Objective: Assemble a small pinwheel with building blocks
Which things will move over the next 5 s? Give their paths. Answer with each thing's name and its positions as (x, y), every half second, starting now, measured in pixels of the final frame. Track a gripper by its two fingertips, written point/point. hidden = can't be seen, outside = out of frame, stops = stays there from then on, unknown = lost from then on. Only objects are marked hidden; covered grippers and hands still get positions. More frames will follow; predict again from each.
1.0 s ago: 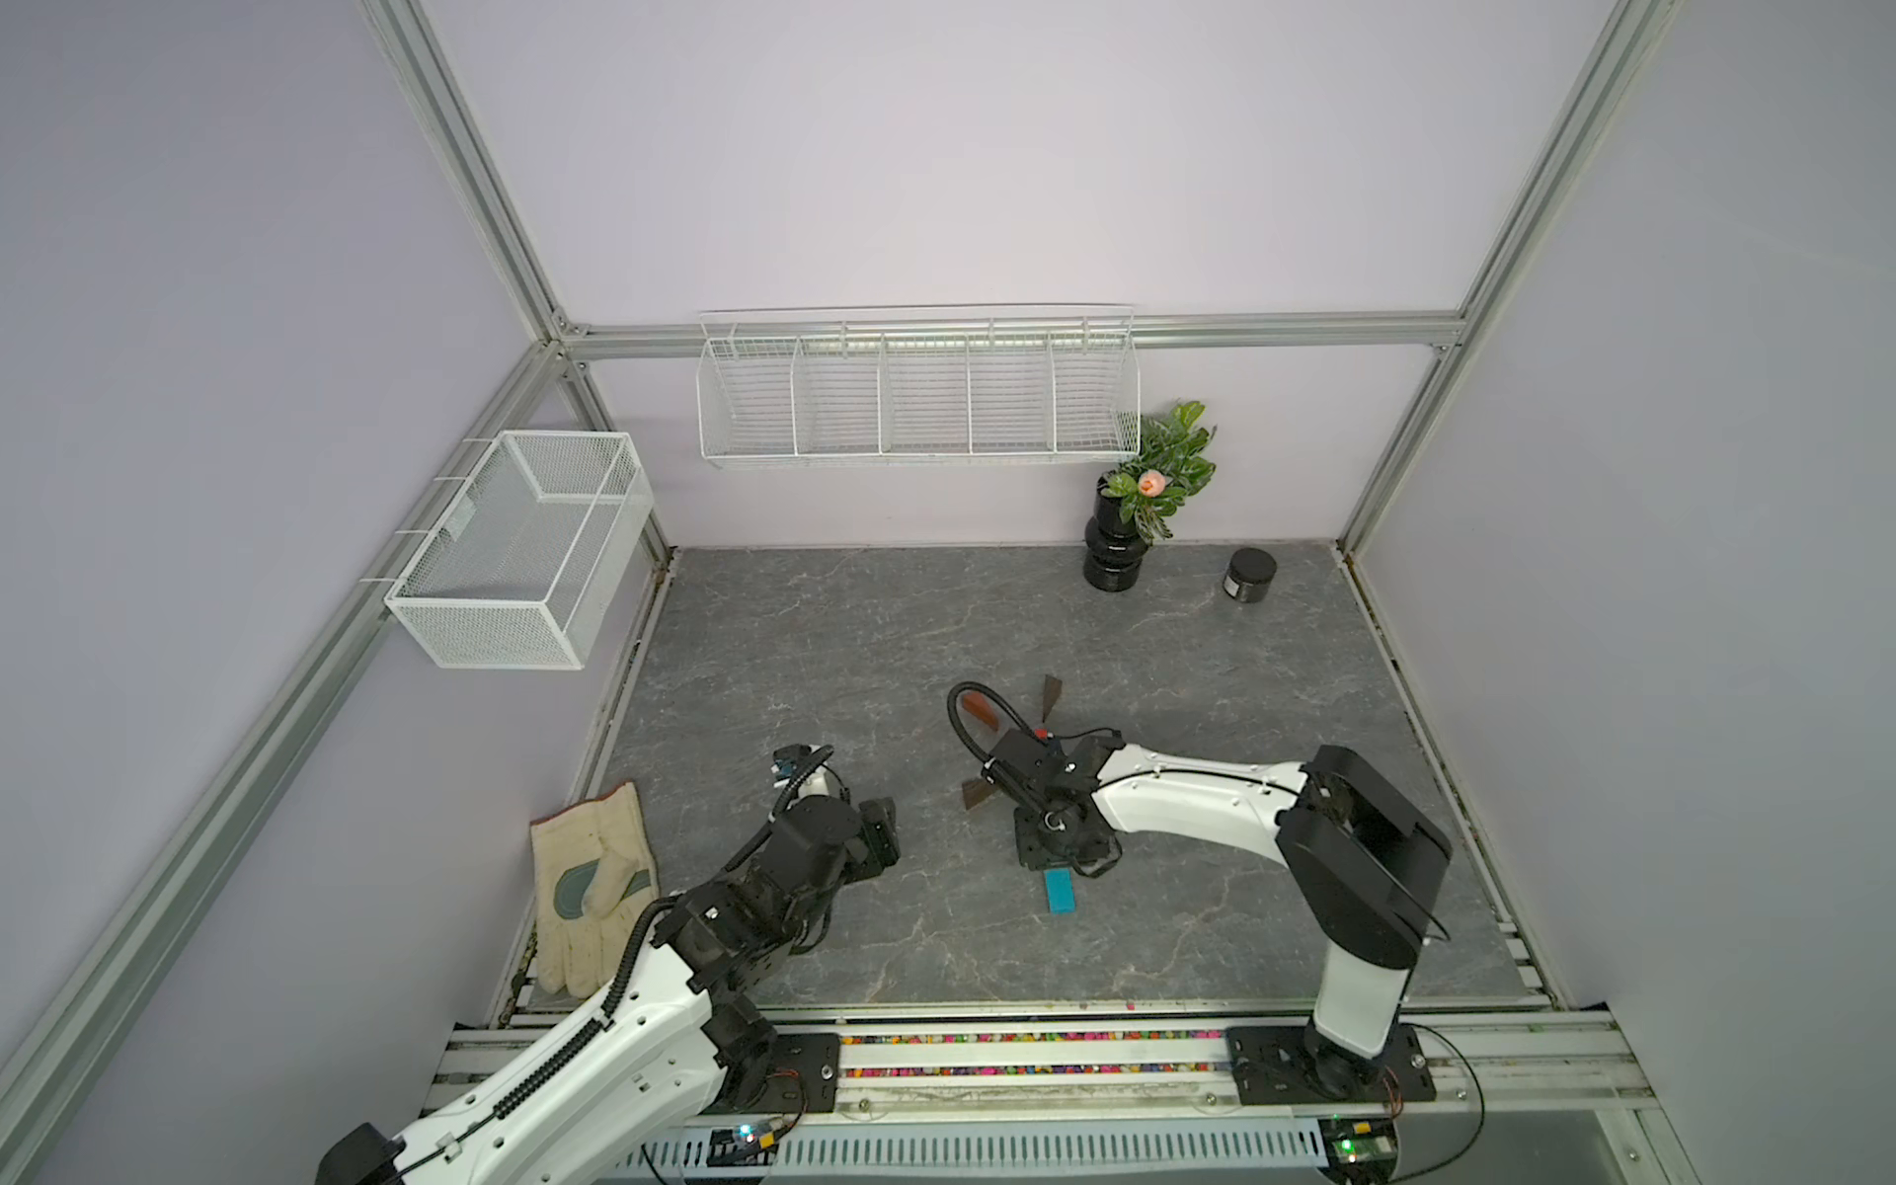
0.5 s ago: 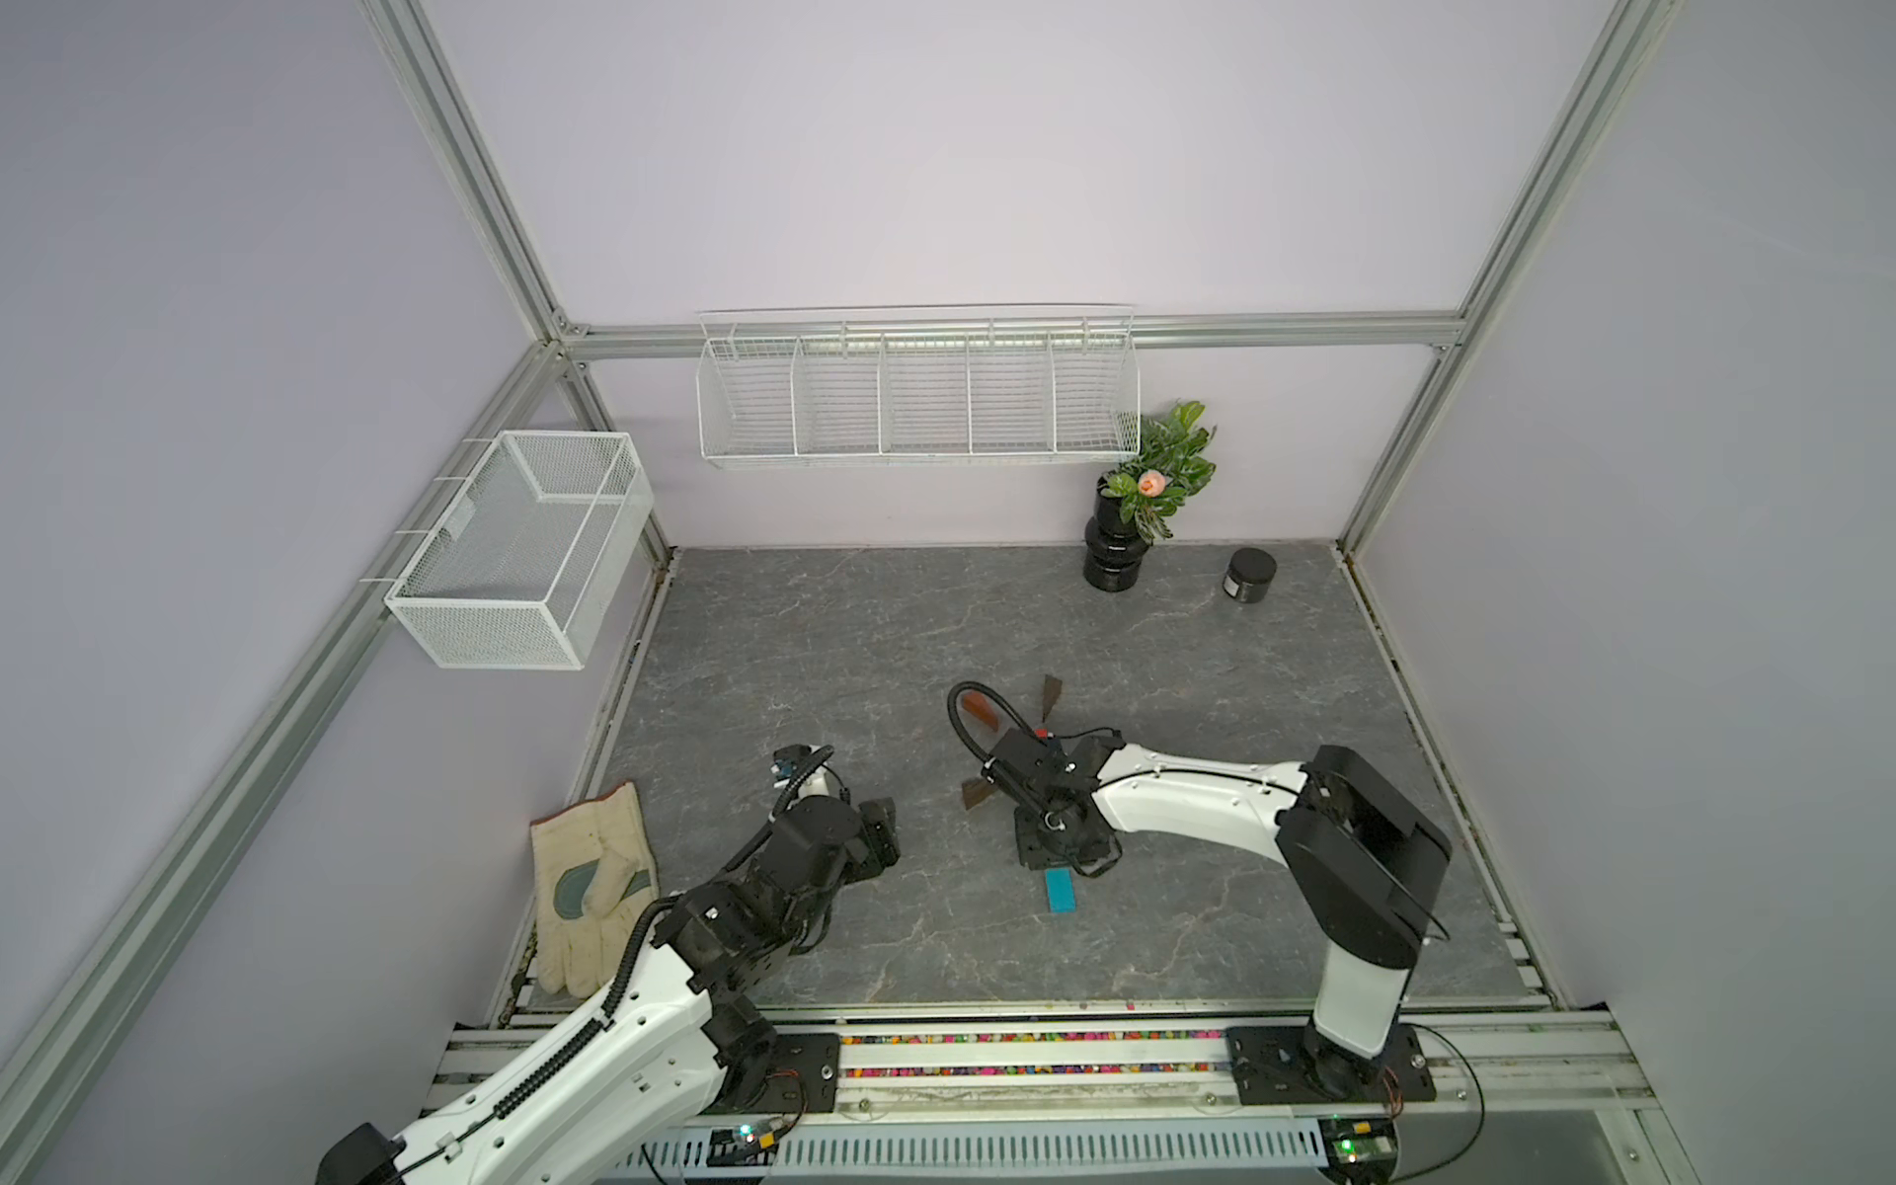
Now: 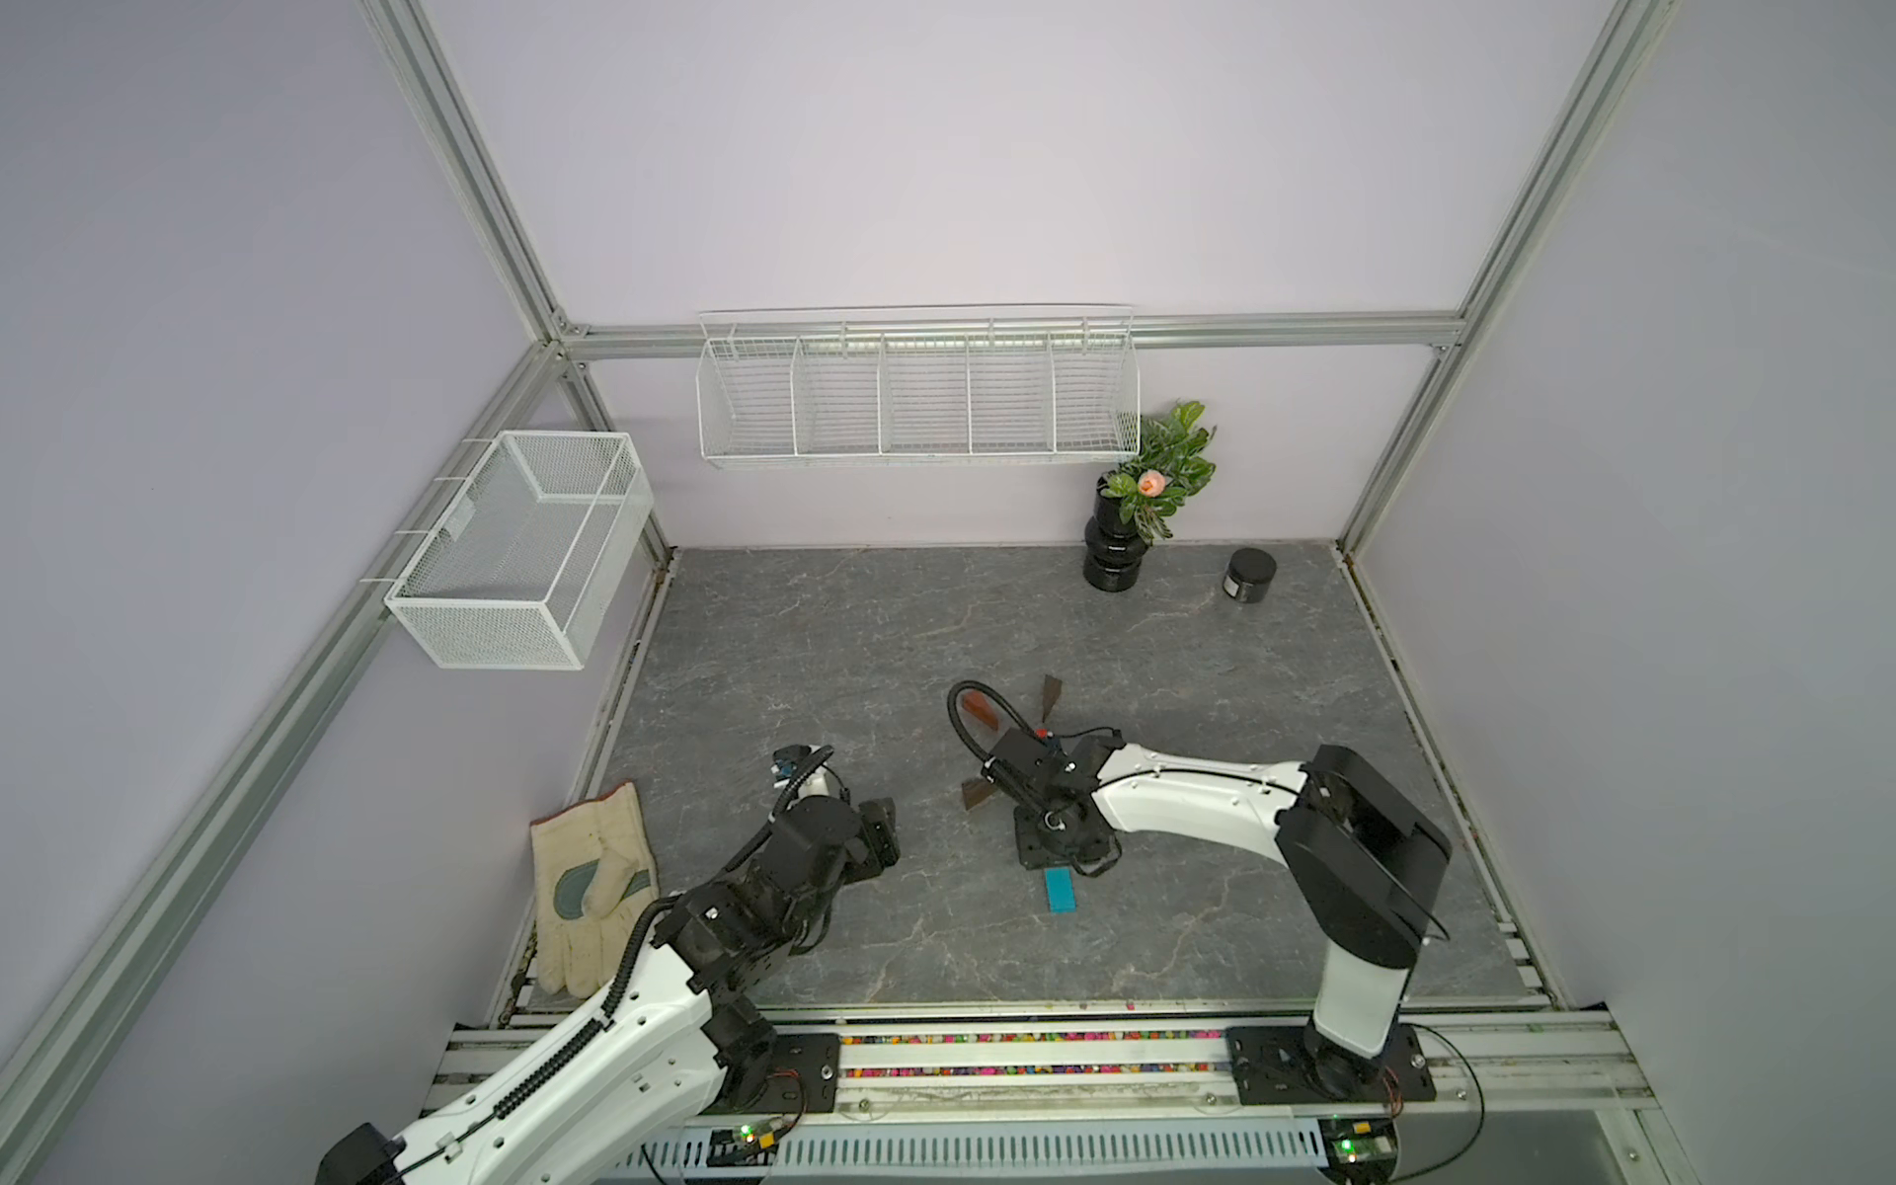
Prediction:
robot's left gripper: (834, 821)/(890, 805) (826, 812)/(883, 796) (804, 788)/(864, 772) (804, 788)/(864, 771) (802, 791)/(861, 773) (801, 794)/(861, 776) (800, 794)/(860, 776) (750, 763)/(813, 742) (701, 751)/(767, 733) (716, 714)/(783, 699) (713, 711)/(786, 695)
robot's right gripper: (1035, 853)/(1067, 850) (1058, 802)/(1112, 798) (1139, 886)/(1161, 880) (1083, 915)/(1088, 913) (1064, 921)/(1066, 920) (1066, 916)/(1068, 915) (1064, 908)/(1069, 906) (1187, 763)/(1203, 762) (1264, 739)/(1327, 748) (1246, 720)/(1310, 727) (1245, 705)/(1309, 711)

